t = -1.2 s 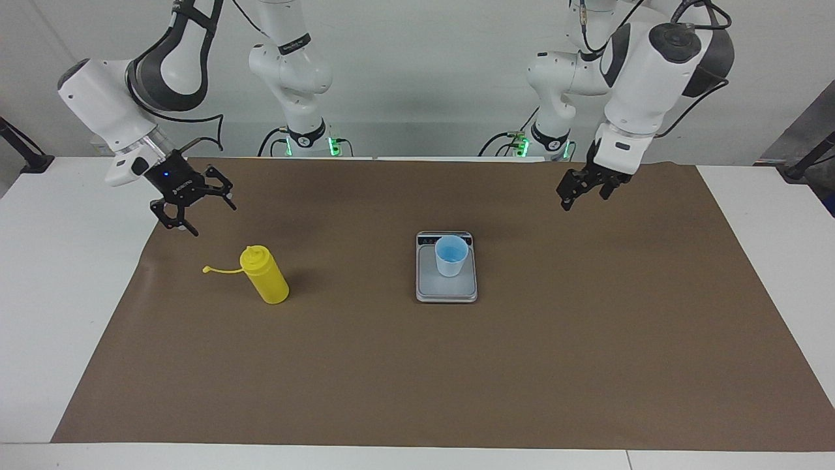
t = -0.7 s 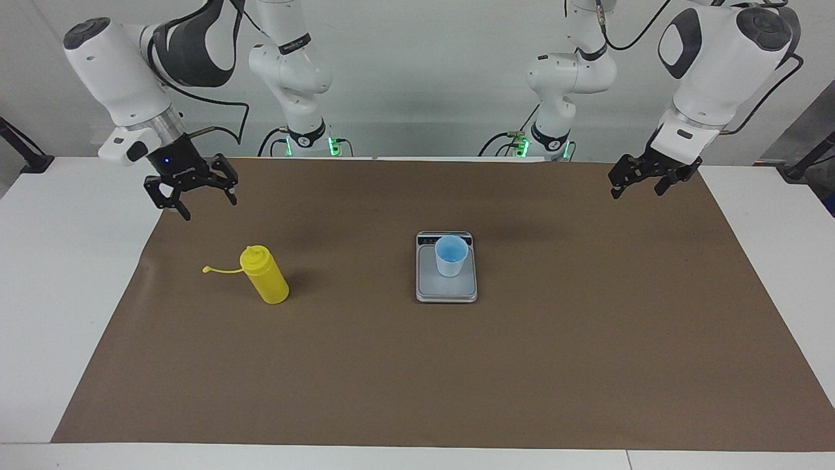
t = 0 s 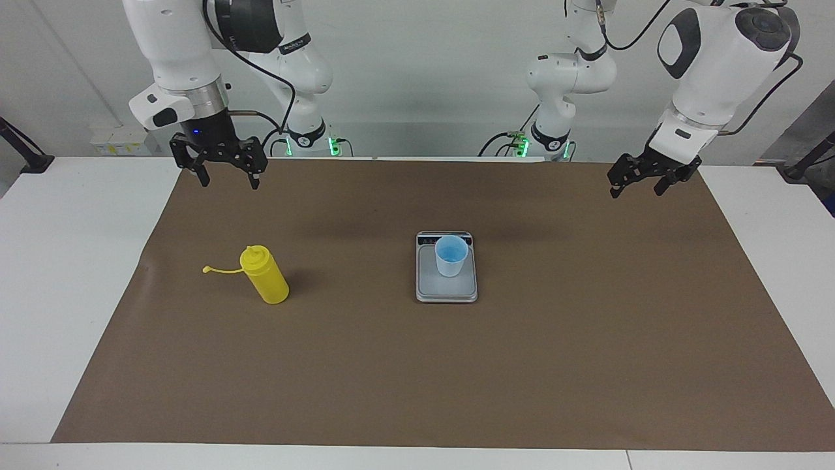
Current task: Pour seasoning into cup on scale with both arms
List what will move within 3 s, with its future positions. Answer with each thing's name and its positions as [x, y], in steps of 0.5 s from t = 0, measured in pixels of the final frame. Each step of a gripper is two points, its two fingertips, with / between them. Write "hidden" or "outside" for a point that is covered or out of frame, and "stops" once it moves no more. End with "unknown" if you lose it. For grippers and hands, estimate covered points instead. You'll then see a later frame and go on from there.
robot's right gripper: [208, 184]/[254, 186] [216, 180]/[263, 184] [211, 180]/[259, 184] [216, 170]/[264, 174] [205, 167]/[252, 172] stops

